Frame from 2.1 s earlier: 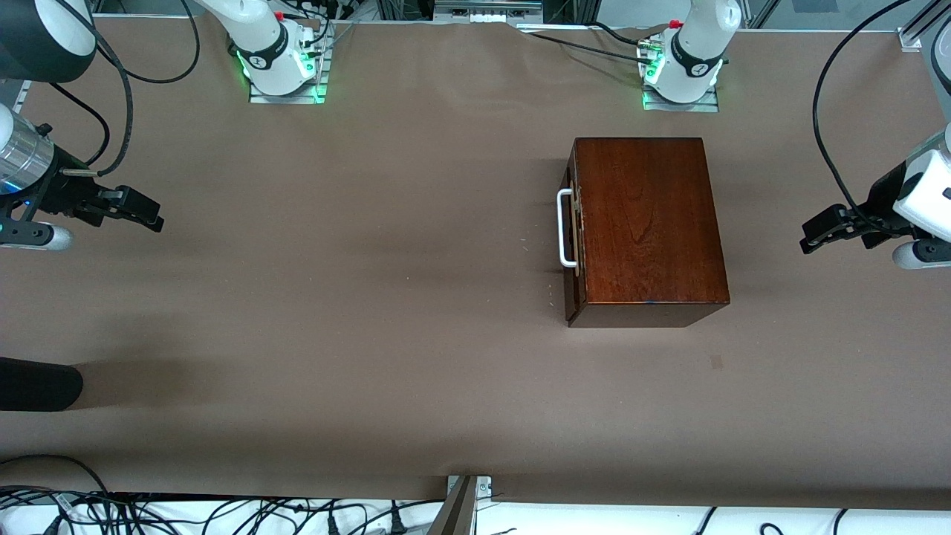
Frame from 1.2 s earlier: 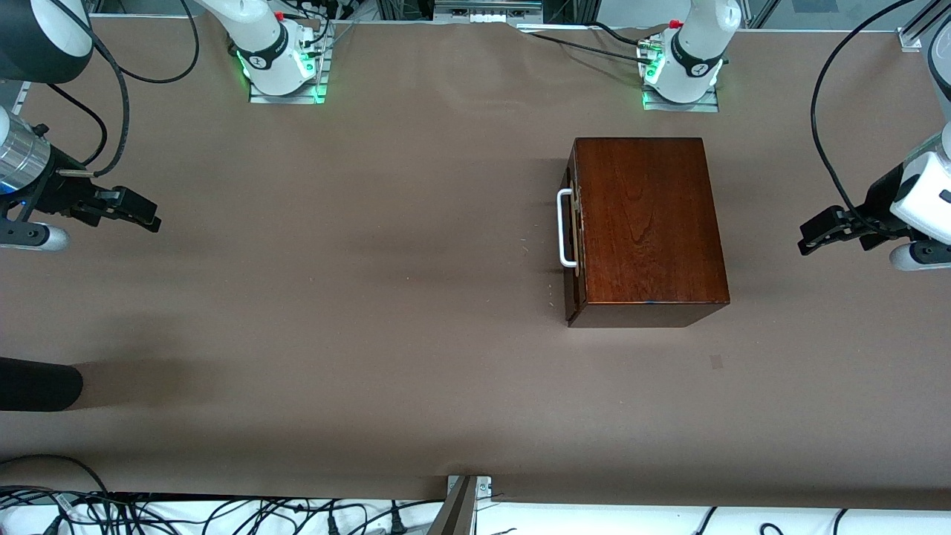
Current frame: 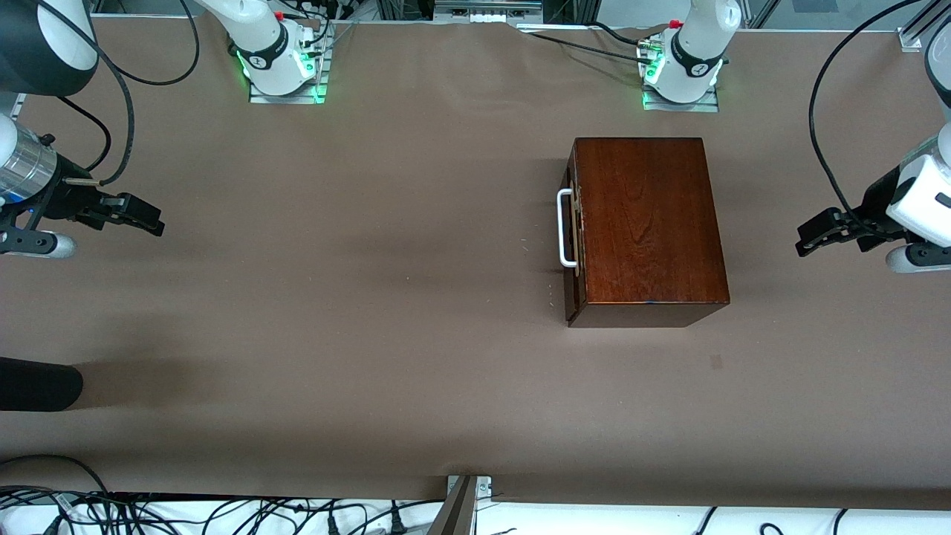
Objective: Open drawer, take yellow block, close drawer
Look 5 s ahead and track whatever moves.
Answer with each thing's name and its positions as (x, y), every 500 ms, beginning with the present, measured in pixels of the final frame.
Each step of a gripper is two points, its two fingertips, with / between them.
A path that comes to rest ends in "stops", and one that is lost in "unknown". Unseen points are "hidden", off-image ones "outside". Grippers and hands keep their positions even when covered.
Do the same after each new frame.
robot's left gripper: (800, 250)/(858, 245) (778, 254)/(834, 252) (684, 245)/(740, 248) (582, 232)/(633, 228) (536, 226)/(581, 219) (530, 239)/(572, 232) (524, 252)/(565, 245) (523, 256)/(563, 248) (523, 244)/(562, 236) stops
robot's right gripper: (105, 225)/(159, 231) (108, 225)/(162, 230) (109, 221)/(163, 226) (111, 218)/(166, 223) (116, 217)/(170, 221) stops

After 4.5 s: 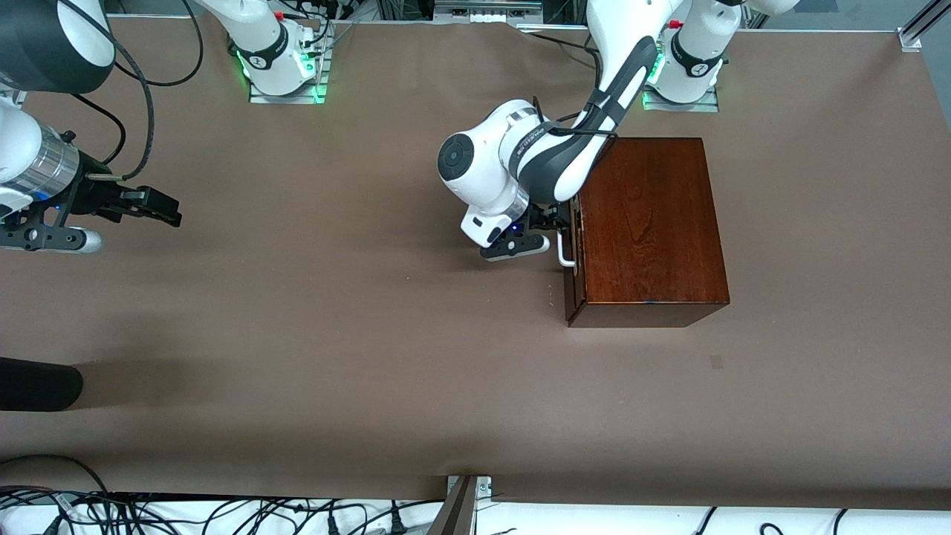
wooden drawer with white handle: (635, 229) (627, 229) (620, 229) (607, 229) (593, 229) (580, 229) (570, 229) stops
yellow block: hidden hidden hidden (581, 224) (574, 224) (562, 224) (553, 224) stops
robot's left gripper: (523, 238)/(562, 230) (522, 238)/(561, 230) (510, 238)/(550, 230) (491, 237)/(531, 230) (479, 236)/(519, 228) (467, 234)/(507, 226) (458, 232)/(498, 224) (446, 228)/(487, 219) (436, 221)/(477, 213) (445, 228)/(491, 216) (525, 233)/(577, 219)

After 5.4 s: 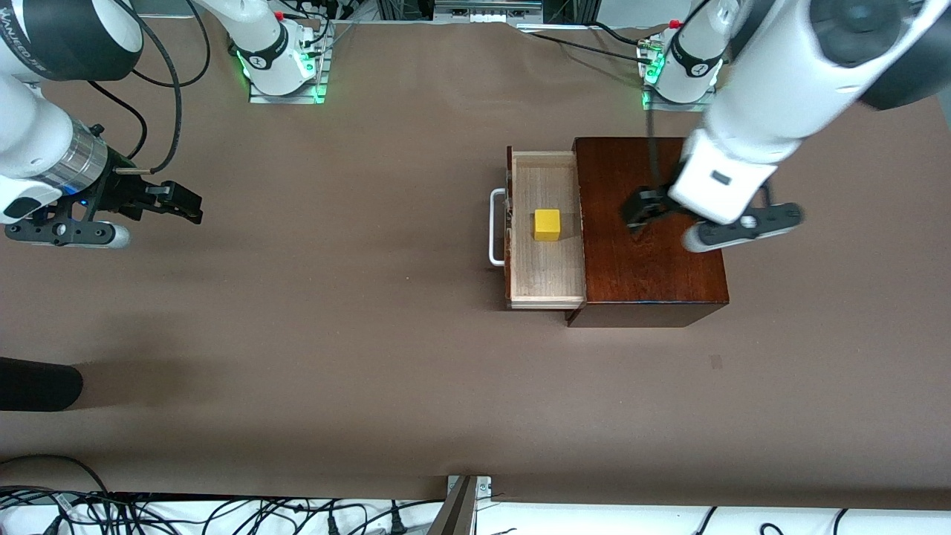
robot's left gripper: (628, 227)/(685, 214) (700, 197)/(757, 188) (699, 204)/(753, 196) (731, 218)/(787, 217) (764, 227)/(820, 224) (759, 236)/(815, 233) (757, 237)/(814, 235) (753, 239)/(810, 237) (760, 244)/(818, 241) stops
robot's right gripper: (142, 215)/(197, 219) (169, 213)/(224, 213) (323, 181)/(375, 163) (443, 168)/(486, 138) (509, 176)/(538, 137) (531, 209)/(546, 169) (539, 230)/(547, 189) (544, 239)/(550, 199) (544, 241)/(549, 202) (545, 244)/(550, 209) (548, 241)/(551, 219)

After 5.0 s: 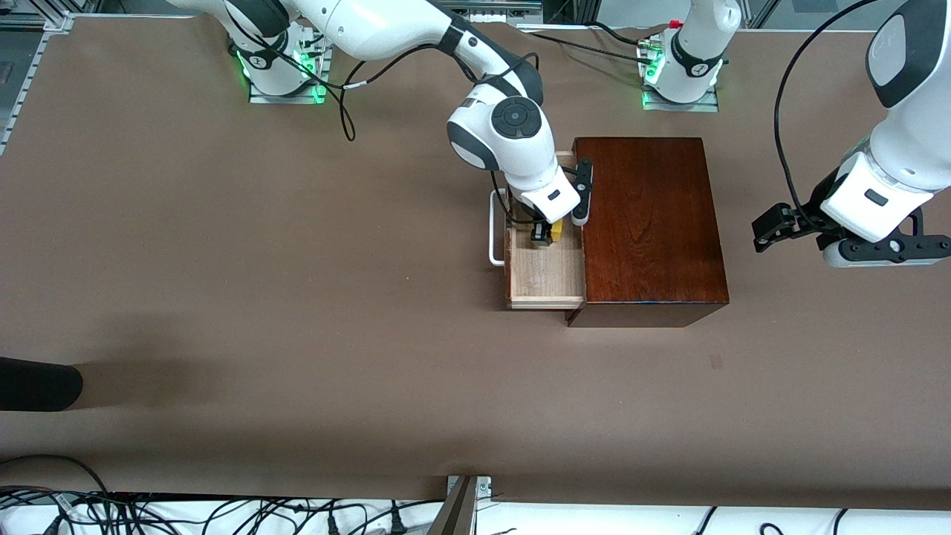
yellow block: (548, 226) (549, 215) (517, 213) (419, 228) (341, 244) (277, 248) (240, 250) (230, 248) (233, 249) stops
robot's left gripper: (758, 246)/(817, 244) (758, 246)/(817, 244) (758, 246)/(817, 244) (758, 246)/(817, 244) (759, 246)/(817, 244) (768, 250)/(827, 246) (748, 258)/(805, 256) (663, 241)/(716, 230) (546, 221)/(590, 198) (475, 215)/(508, 184) (462, 217)/(487, 183)
robot's right gripper: (548, 241)/(551, 219) (549, 227)/(554, 205) (515, 222)/(525, 198) (401, 256)/(423, 234) (324, 271)/(351, 255) (259, 260)/(285, 252) (230, 253)/(254, 251) (222, 251)/(245, 252) (221, 252)/(244, 252) (227, 254)/(249, 254) (224, 254)/(253, 254)

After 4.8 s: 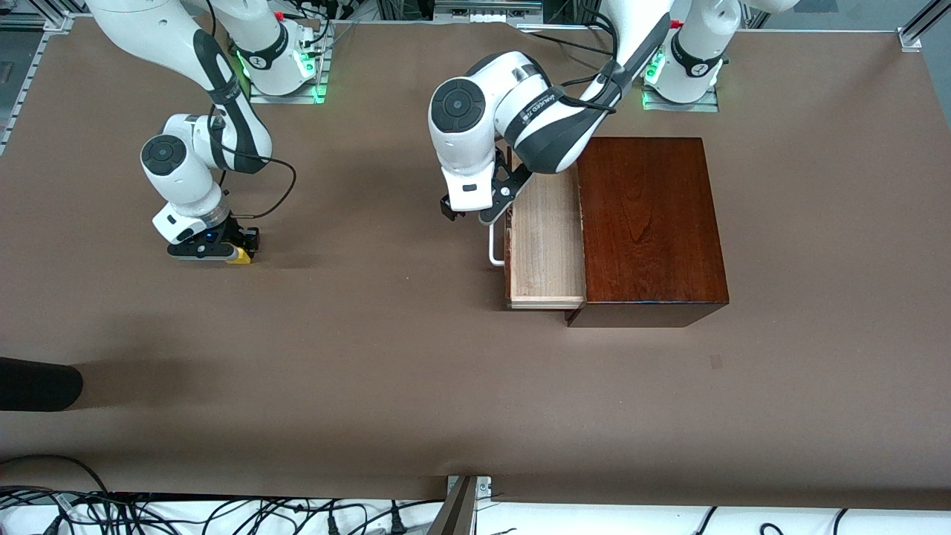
wooden drawer with white handle: (565, 229) (565, 229) (565, 229) (566, 229) (572, 229) (588, 229) (618, 229) (635, 229) stops
robot's left gripper: (459, 211)/(487, 179) (463, 221)/(484, 188) (477, 217)/(481, 212) (497, 238)/(497, 237) (503, 246)/(503, 246) (513, 244)/(514, 243) (539, 251)/(540, 250) (573, 271)/(573, 271) (554, 263)/(570, 251) (596, 284)/(641, 260) (676, 279)/(731, 265)
robot's right gripper: (227, 254)/(250, 254) (222, 256)/(260, 253) (210, 257)/(250, 248) (199, 256)/(240, 245) (171, 262)/(216, 247) (159, 252)/(210, 240) (147, 246)/(200, 243) (106, 211)/(160, 212) (98, 204)/(153, 205) stops

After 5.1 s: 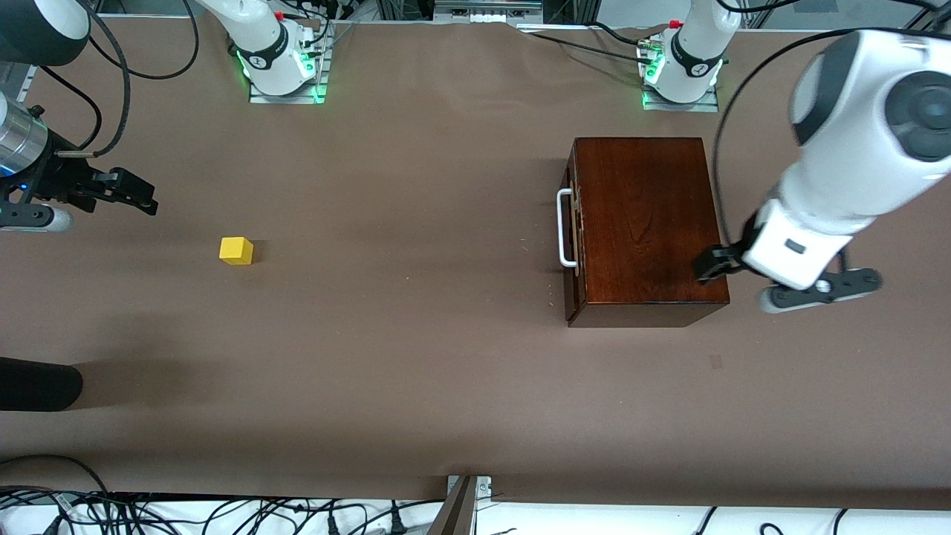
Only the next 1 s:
robot's left gripper: (705, 278)/(763, 267) (778, 236)/(841, 227) (765, 228)/(825, 220)

